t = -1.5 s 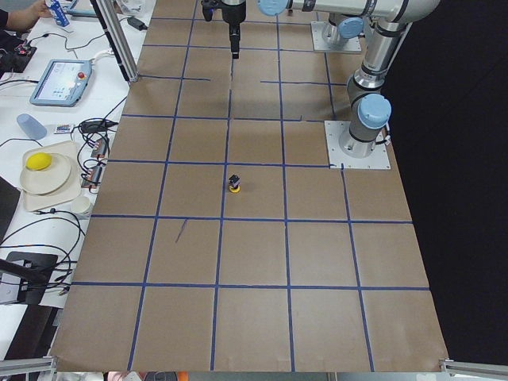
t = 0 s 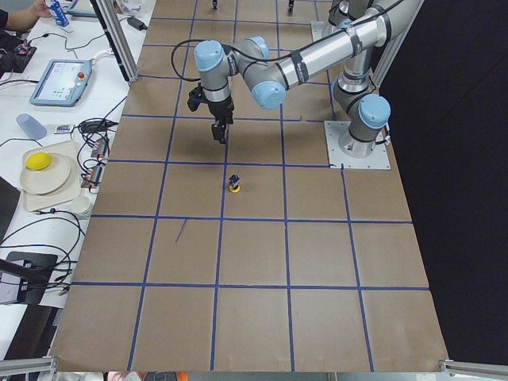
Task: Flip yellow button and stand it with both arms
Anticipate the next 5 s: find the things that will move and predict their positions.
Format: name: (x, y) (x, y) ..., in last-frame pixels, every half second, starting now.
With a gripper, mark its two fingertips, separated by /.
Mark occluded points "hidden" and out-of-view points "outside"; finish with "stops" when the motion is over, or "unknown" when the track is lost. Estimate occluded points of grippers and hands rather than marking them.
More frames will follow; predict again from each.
yellow button with black body: (234, 183) (234, 183) (234, 183) (234, 183) (233, 183) (231, 182) (232, 154) (234, 118) hidden hidden hidden
robot's left gripper: (224, 142)/(231, 124) (224, 167)/(235, 148) (225, 183)/(238, 165) (228, 187)/(241, 171) (229, 187)/(241, 173) (231, 184)/(237, 176) (228, 159)/(234, 152) (235, 113)/(240, 104) (245, 66)/(248, 56) (243, 28)/(245, 17) (247, 5)/outside

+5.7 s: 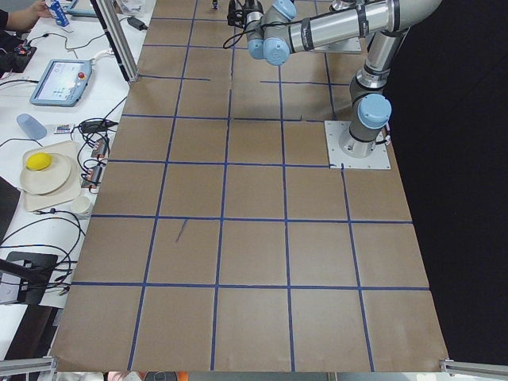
robot's left gripper: outside outside outside outside outside outside outside (247, 23)/outside (236, 66)/(243, 44) (231, 88)/(238, 70) (233, 77)/(237, 60)

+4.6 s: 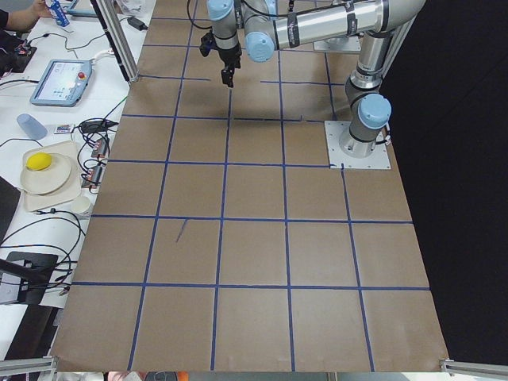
robot's left gripper: (232, 87)/(238, 70) (233, 75)/(236, 58) (232, 68)/(235, 51) (234, 67)/(234, 50) (235, 67)/(235, 50) (237, 67)/(238, 50) (236, 66)/(237, 49) stops
robot's right gripper: outside outside outside outside outside (260, 1)/outside (262, 4)/(255, 2) (267, 1)/outside outside outside outside

